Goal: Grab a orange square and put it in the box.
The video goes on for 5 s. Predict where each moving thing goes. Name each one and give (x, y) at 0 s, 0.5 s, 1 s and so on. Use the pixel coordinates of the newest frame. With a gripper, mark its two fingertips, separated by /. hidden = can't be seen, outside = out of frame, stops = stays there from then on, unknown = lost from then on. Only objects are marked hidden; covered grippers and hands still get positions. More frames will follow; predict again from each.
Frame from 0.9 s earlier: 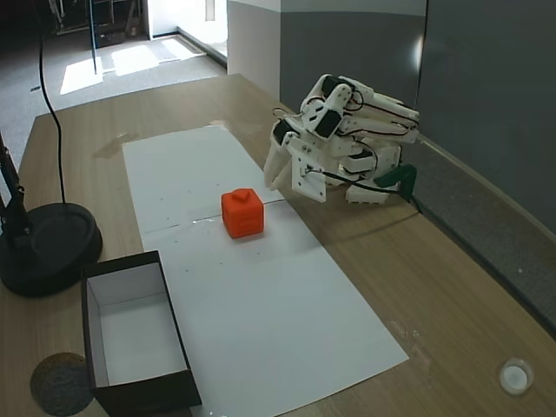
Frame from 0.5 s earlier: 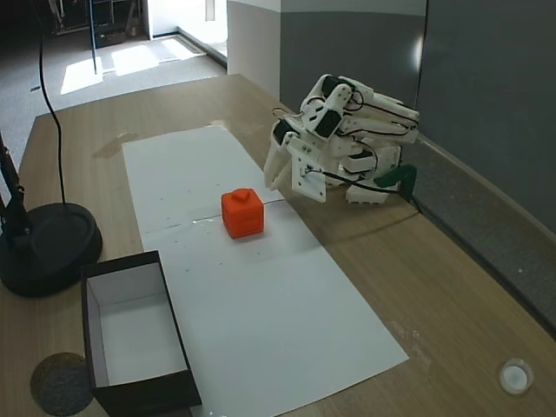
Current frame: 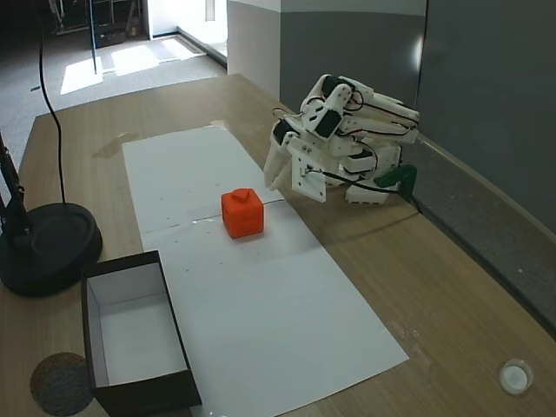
orange cube: (242, 213) (242, 213) (242, 213) (242, 213) (242, 213) (242, 213) (233, 193) (201, 144) (152, 193) (124, 245) (116, 263)
white robot gripper: (268, 186)/(273, 189) (248, 175)/(253, 180) (233, 95)/(254, 135) (211, 144)/(257, 154) (209, 191)/(263, 183) (216, 217)/(260, 208) (217, 204)/(250, 193) (182, 150)/(218, 143) (132, 201)/(171, 189) (104, 254)/(144, 240) (95, 272)/(136, 259)

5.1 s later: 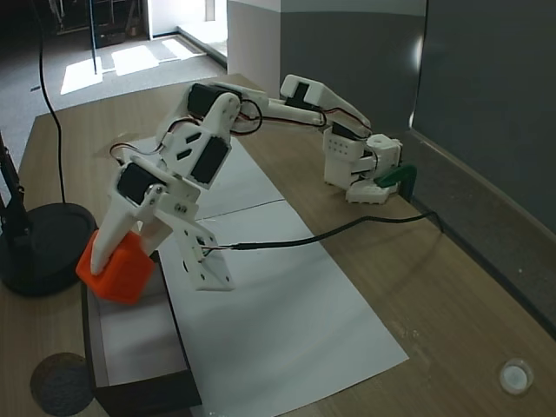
orange cube: (116, 266) (122, 272) (131, 332) stops
white robot gripper: (94, 275)/(135, 262) (92, 277)/(142, 268) (127, 275)/(139, 275) (154, 47)/(156, 53) outside (301, 31)/(301, 37) (309, 38)/(309, 44) (292, 79)/(293, 85) (267, 129)/(270, 134) (243, 179)/(247, 183) (258, 185)/(262, 189)

